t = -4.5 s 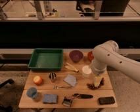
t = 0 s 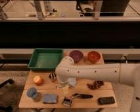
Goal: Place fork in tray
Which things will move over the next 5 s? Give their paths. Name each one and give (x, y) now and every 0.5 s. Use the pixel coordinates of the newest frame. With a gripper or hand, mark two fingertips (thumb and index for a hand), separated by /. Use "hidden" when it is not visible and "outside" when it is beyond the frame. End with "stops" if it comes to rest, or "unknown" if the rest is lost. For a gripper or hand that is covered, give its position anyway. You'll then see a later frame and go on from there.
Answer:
silver metal fork: (63, 87) (63, 87) (63, 87) (63, 87) (63, 87) (63, 87) (63, 87) (63, 87) (62, 88) (61, 88) (60, 86)
human hand: outside outside outside (61, 12)/(59, 13) (55, 15)/(52, 14) (49, 15)/(46, 15) (54, 15)/(52, 15) (61, 13)/(60, 15) (55, 13)/(53, 14) (48, 12)/(46, 12) outside
robot's right gripper: (65, 93)/(58, 79) (70, 93)/(63, 79) (64, 94)/(57, 80) (64, 93)/(56, 80) (67, 93)/(60, 79) (65, 92)/(60, 81) (64, 90)/(60, 82) (63, 88)/(61, 84) (62, 85)/(62, 84) (61, 87)/(61, 86) (60, 87)/(60, 86)

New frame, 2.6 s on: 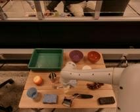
silver metal fork: (63, 87) (63, 87) (62, 88) (61, 88) (60, 88) (59, 85) (58, 81) (56, 77) (54, 72) (51, 68) (49, 63)
human hand: (49, 15)/(45, 15) (58, 14)/(55, 15) (60, 13)/(58, 14) (53, 12)/(51, 13) (47, 12)/(44, 12) outside outside outside outside outside outside
robot's right gripper: (65, 92)/(59, 81) (64, 90)/(60, 82) (63, 87)/(61, 84) (62, 85)/(62, 85) (61, 87)/(61, 86) (60, 86)/(60, 85) (58, 81)/(58, 80) (50, 75)/(50, 75) (46, 66)/(45, 64) (45, 60)/(45, 59) (45, 60)/(45, 59)

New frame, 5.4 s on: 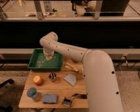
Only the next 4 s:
silver metal fork: (47, 59) (47, 59) (47, 59) (48, 59) (50, 58) (50, 57) (49, 57) (49, 58) (49, 61)
robot's right gripper: (47, 59)/(47, 58) (47, 59)/(47, 58) (46, 58)/(46, 58) (47, 58)/(47, 57) (48, 57)/(48, 57) (48, 56)/(48, 56) (48, 56)/(47, 55) (49, 60)/(44, 53) (50, 62)/(44, 51)

